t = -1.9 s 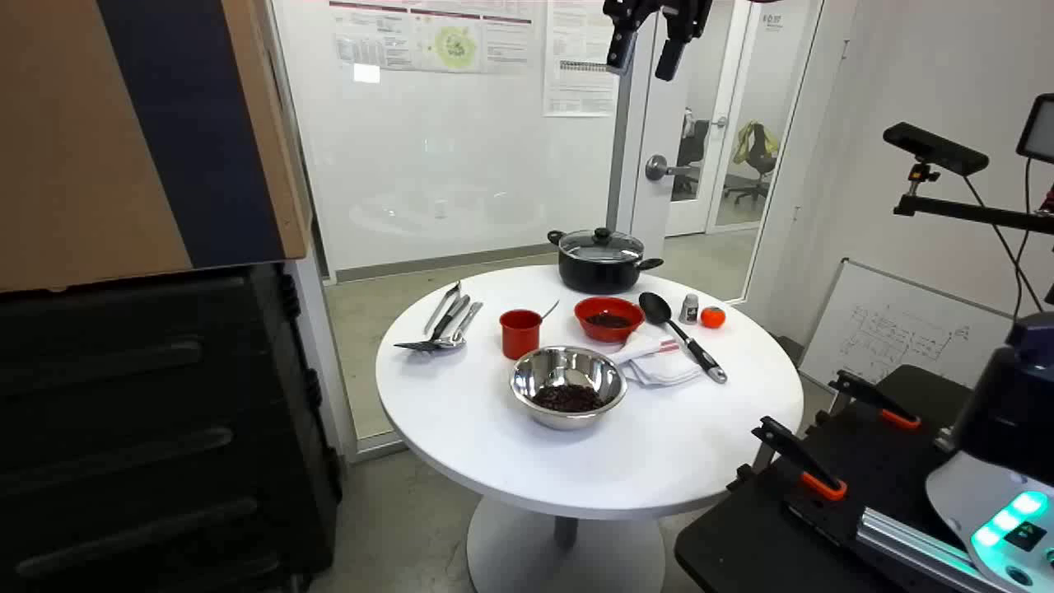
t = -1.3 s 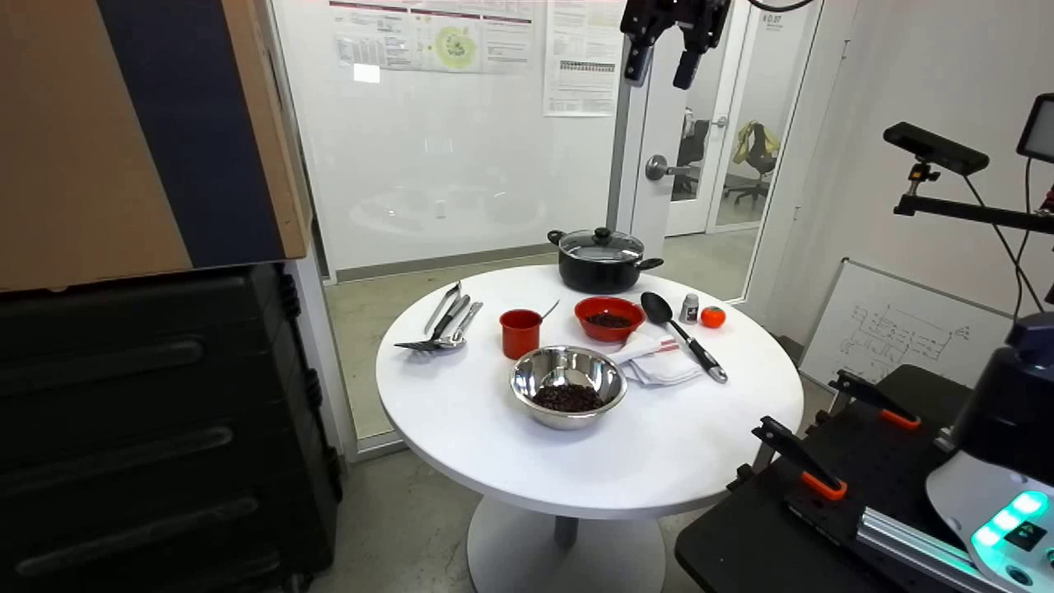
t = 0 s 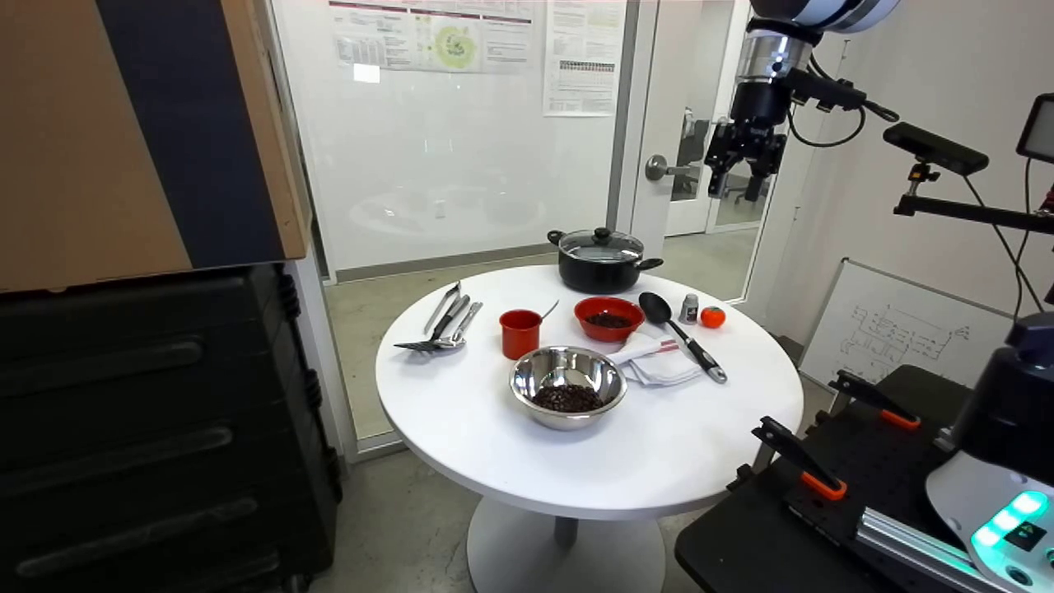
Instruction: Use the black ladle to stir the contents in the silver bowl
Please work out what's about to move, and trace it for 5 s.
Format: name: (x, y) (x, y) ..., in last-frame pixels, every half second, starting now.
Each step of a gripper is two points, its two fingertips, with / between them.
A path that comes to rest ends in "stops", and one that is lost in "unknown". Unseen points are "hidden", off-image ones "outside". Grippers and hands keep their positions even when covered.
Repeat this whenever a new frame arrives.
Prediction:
gripper: (750, 200)/(716, 199) (763, 229)/(726, 229) (782, 274)/(744, 276) (779, 300)/(743, 308) (777, 302)/(742, 310) (767, 323)/(733, 332) (753, 336)/(721, 346) (743, 346)/(711, 356) (733, 350)/(700, 361) (728, 356)/(697, 367) (719, 363)/(704, 367)

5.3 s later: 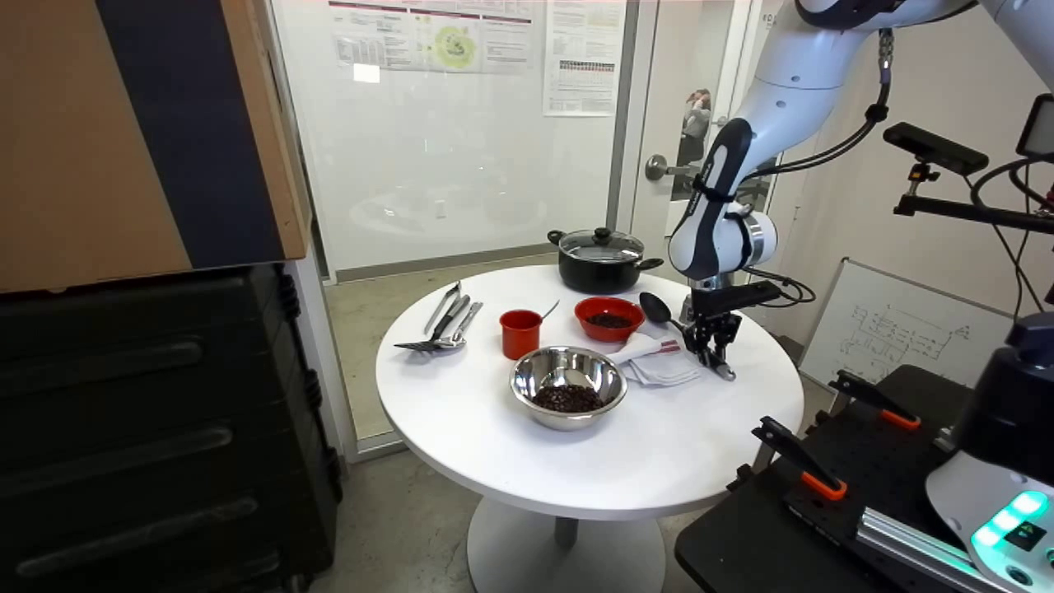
black ladle: (682, 333) (680, 327) (682, 290) (680, 268) (674, 278) (670, 293) (667, 301) (666, 299) (663, 306) (657, 319) (649, 333)
gripper: (719, 362)/(707, 366) (717, 355)/(705, 359) (721, 313)/(710, 317) (738, 282)/(732, 290) (733, 275)/(733, 284) (734, 291)/(740, 300) (735, 291)/(742, 300) (732, 282)/(740, 290) (726, 270)/(737, 277) (718, 281)/(730, 288) (707, 289)/(719, 296)

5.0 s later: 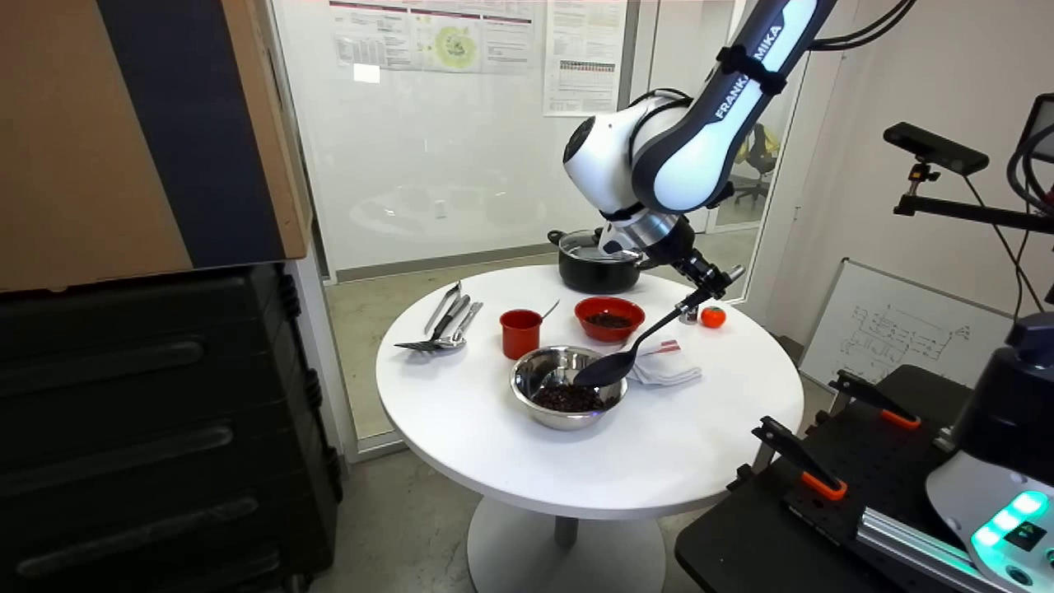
black ladle: (649, 333) (649, 332) (643, 325) (630, 318) (622, 326) (618, 333) (614, 339) (618, 336) (622, 331) (610, 332) (598, 332)
gripper: (707, 289)/(719, 296) (708, 290)/(720, 296) (700, 284)/(711, 291) (687, 268)/(698, 274) (669, 267)/(680, 272) (661, 273)/(672, 278) (651, 280)/(662, 285) (651, 275)/(662, 280) (655, 265)/(666, 271) (651, 266)/(661, 273) (638, 270)/(648, 278)

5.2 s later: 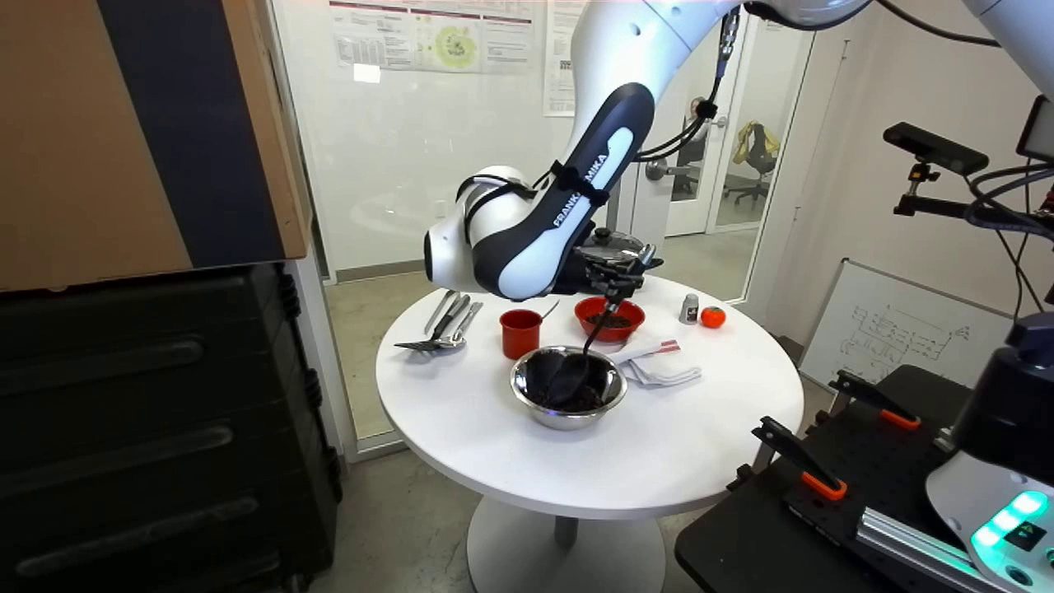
black ladle: (593, 333) (587, 338) (597, 326) (612, 319) (617, 325) (609, 329) (598, 332) (588, 333) (584, 333) (588, 331) (596, 325)
gripper: (632, 273)/(642, 281) (624, 276)/(635, 284) (630, 261)/(641, 269) (640, 250)/(652, 257) (637, 256)/(650, 263) (630, 264)/(643, 271) (625, 265)/(638, 272) (618, 268)/(629, 276) (613, 273)/(625, 281) (620, 267)/(631, 275) (630, 259)/(642, 268)

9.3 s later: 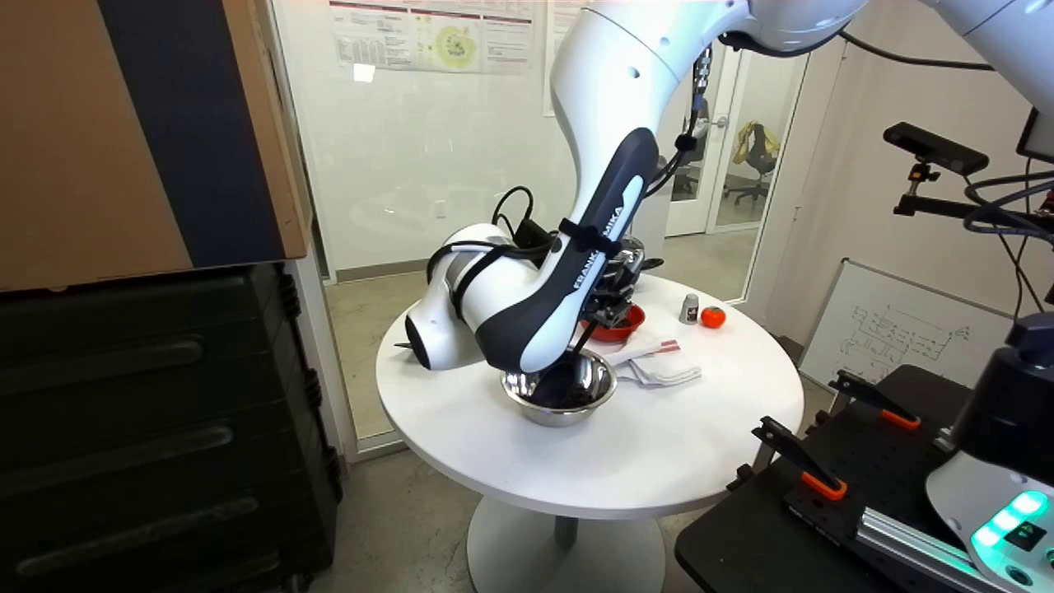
black ladle: (585, 333) (594, 328) (603, 325) (602, 327) (597, 330) (590, 334) (590, 333) (590, 320) (593, 299) (598, 274) (601, 261)
gripper: (617, 277)/(630, 288) (621, 271)/(634, 280) (633, 259)/(646, 269) (635, 264)/(647, 275) (632, 266)/(644, 278) (627, 272)/(639, 284) (625, 278)/(637, 288) (628, 266)/(640, 276) (622, 237)/(633, 248) (616, 193)/(630, 202) (608, 172)/(624, 180)

